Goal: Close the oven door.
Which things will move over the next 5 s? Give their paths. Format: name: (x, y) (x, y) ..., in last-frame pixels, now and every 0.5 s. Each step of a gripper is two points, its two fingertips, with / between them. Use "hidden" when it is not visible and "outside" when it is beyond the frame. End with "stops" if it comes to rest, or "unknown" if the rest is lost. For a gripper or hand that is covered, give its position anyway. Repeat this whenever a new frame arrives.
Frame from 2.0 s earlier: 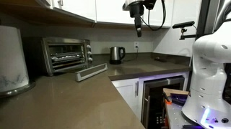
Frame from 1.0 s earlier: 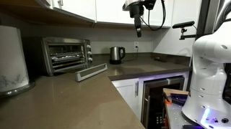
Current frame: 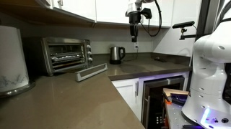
gripper: (135, 42)/(134, 42) (132, 46)/(131, 46) (129, 48)/(129, 48) (127, 49)/(126, 49) (119, 54)/(119, 54) (116, 57)/(116, 57) (112, 57)/(112, 57) (106, 59)/(106, 59) (106, 59)/(106, 59) (107, 63)/(106, 63) (106, 64)/(106, 64)

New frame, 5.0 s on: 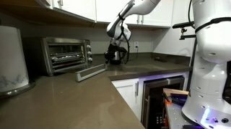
gripper: (106, 64)/(106, 64) (108, 63)/(108, 63) (107, 65)/(107, 65) (106, 64)/(105, 64) (104, 62)/(104, 62) (104, 62)/(104, 62) (104, 62)/(104, 62) (104, 62)/(104, 62) (104, 61)/(104, 61) stops

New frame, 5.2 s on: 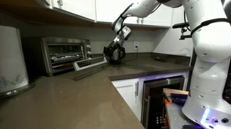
glass toaster oven door: (81, 64) (81, 62) (80, 61) (79, 59) (78, 58) (77, 57) (76, 57) (75, 56) (75, 56) stops
gripper: (103, 59)/(103, 59) (102, 56)/(101, 56) (101, 54)/(101, 54) (99, 52)/(99, 52) (98, 50)/(98, 50) (97, 49)/(97, 49) (96, 47)/(96, 47) (95, 46)/(95, 46) (94, 46)/(94, 46) (93, 45)/(93, 44) (93, 42)/(93, 42)

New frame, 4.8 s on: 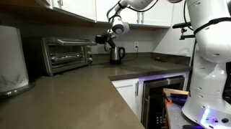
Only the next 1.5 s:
gripper: (93, 44)/(93, 44) (92, 39)/(92, 39) (95, 40)/(95, 40) (96, 46)/(96, 46)

